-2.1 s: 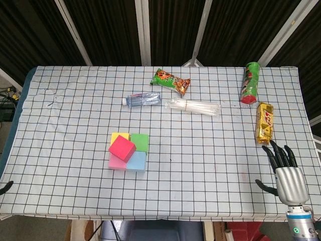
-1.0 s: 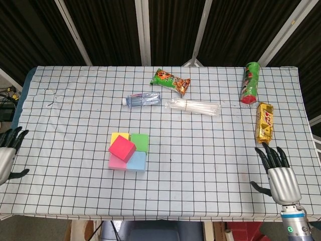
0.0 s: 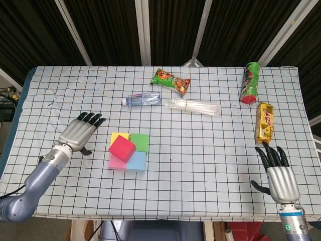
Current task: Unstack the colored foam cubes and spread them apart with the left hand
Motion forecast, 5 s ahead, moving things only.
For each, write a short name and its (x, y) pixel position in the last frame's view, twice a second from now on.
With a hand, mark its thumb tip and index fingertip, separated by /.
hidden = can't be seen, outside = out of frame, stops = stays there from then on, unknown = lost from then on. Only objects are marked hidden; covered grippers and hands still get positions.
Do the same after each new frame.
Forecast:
red foam cube: (122, 149) (122, 149) (124, 147) (103, 124) (92, 110) (99, 113) stops
pink foam cube: (118, 160) (118, 160) (118, 160) (118, 160) (118, 160) (118, 160) (118, 160) (118, 160) (120, 161) (131, 161) (134, 161)
yellow foam cube: (120, 142) (120, 142) (120, 142) (120, 142) (120, 142) (120, 142) (120, 142) (120, 142) (123, 143) (142, 138) (150, 135)
green foam cube: (139, 143) (139, 143) (139, 143) (139, 143) (139, 143) (139, 143) (139, 143) (139, 143) (141, 143) (159, 137) (167, 134)
light blue foam cube: (136, 161) (136, 161) (136, 161) (136, 161) (136, 161) (136, 161) (136, 161) (136, 161) (138, 162) (147, 168) (149, 170)
left hand: (91, 153)/(105, 119) (107, 155)/(124, 124) (119, 156)/(133, 130) (102, 134)/(113, 111) (90, 120)/(102, 94) (92, 120)/(106, 90) (99, 135)/(119, 106) (77, 158)/(92, 135) (93, 170)/(110, 146) (114, 164)/(133, 142) (120, 161)/(139, 137)

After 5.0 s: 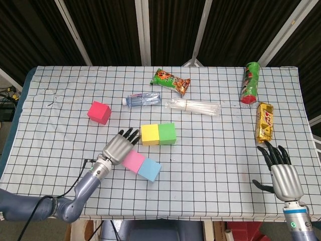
pink foam cube: (134, 161) (134, 161) (134, 161) (125, 155) (104, 134) (97, 134) stops
yellow foam cube: (150, 135) (150, 135) (150, 135) (150, 135) (150, 135) (150, 135) (150, 135) (150, 135) (150, 135) (147, 131) (139, 135)
left hand: (120, 161)/(139, 137) (108, 168)/(129, 141) (123, 173)/(145, 149) (118, 163)/(134, 144) (101, 144)/(113, 121) (105, 144)/(118, 117) (124, 143)/(138, 119) (138, 142)/(151, 117) (145, 145)/(156, 121) (143, 141)/(153, 120) (133, 145)/(145, 124)

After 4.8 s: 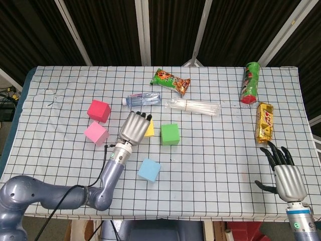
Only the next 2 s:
yellow foam cube: (144, 127) (130, 147) (120, 160) stops
left hand: (140, 138)/(150, 116) (121, 156)/(137, 135) (104, 173)/(126, 148) (86, 166)/(103, 133) (49, 177)/(51, 140)

